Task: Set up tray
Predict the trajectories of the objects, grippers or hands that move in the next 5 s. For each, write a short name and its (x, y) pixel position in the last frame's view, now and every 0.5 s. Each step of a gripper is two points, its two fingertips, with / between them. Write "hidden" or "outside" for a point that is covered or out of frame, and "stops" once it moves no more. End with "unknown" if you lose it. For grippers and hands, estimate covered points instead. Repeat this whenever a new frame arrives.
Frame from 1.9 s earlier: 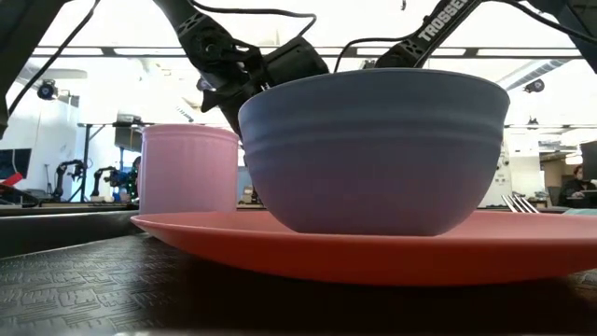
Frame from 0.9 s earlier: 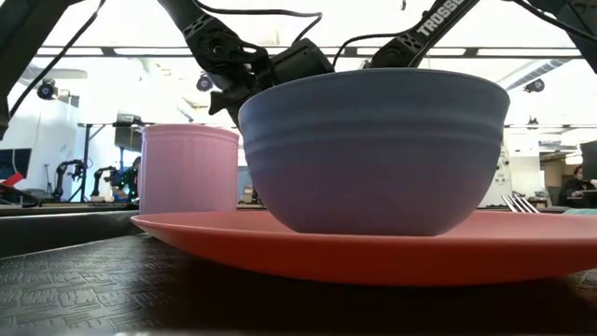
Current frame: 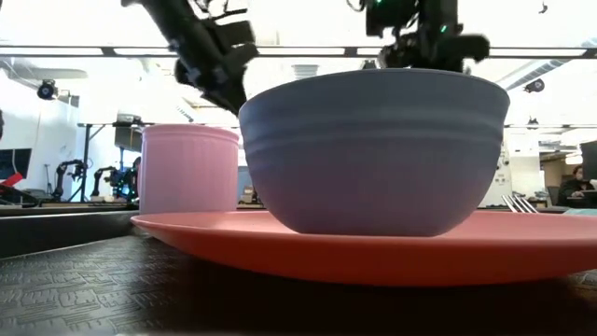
silver knife: hidden (515, 56) (515, 81) (515, 107) hidden hidden hidden hidden hidden hidden hidden
robot's left gripper: (250, 115)/(253, 115) (211, 137)/(214, 135) (224, 128)/(227, 125) (223, 126)/(226, 124) (221, 128)/(224, 125) (219, 131)/(222, 128) (219, 131)/(222, 129) (219, 131)/(222, 129) (219, 131)/(222, 129) (217, 133)/(220, 130) (214, 137)/(217, 134)
robot's right gripper: (434, 132)/(434, 132) (534, 31)/(534, 31) outside outside outside outside/(578, 177) (532, 99)/(498, 122) (508, 157)/(524, 158) (483, 199)/(494, 196) (494, 227)/(500, 221) (493, 229)/(497, 229)

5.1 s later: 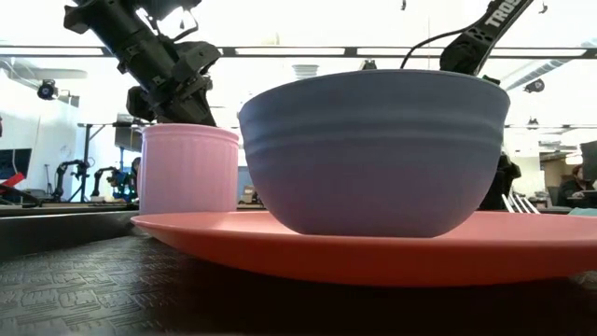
silver spoon: hidden hidden (571, 155) (577, 185) (584, 215) stops
robot's left gripper: (214, 137)/(217, 134) (211, 138)/(215, 136) (211, 139)/(215, 137) (211, 140)/(214, 138) (210, 140)/(213, 138) (213, 137)/(215, 134) outside outside outside outside outside
robot's right gripper: (493, 229)/(496, 229) (462, 153)/(464, 154) (589, 156)/(595, 157) outside outside (585, 157)/outside outside/(433, 7) outside outside outside outside

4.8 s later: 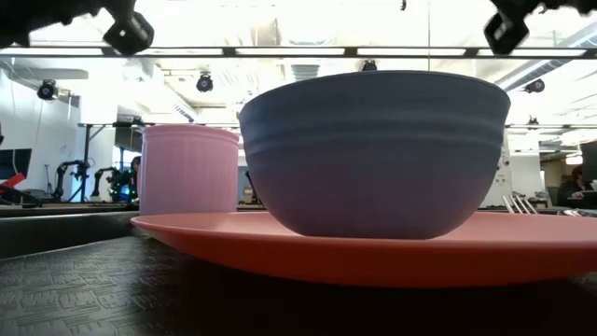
robot's left gripper: outside outside (145, 37)/(140, 29) (146, 52)/(142, 45) (146, 34)/(142, 27) (156, 48)/(154, 43) (157, 49)/(154, 43) (164, 65)/(162, 60) (173, 98)/(172, 93) (175, 129)/(174, 125) (173, 151)/(173, 147)
robot's right gripper: outside outside/(495, 12) (488, 22)/(474, 43) (488, 23)/(474, 44) (490, 19)/(476, 41) (471, 72)/(463, 88) (460, 83)/(457, 96) stops

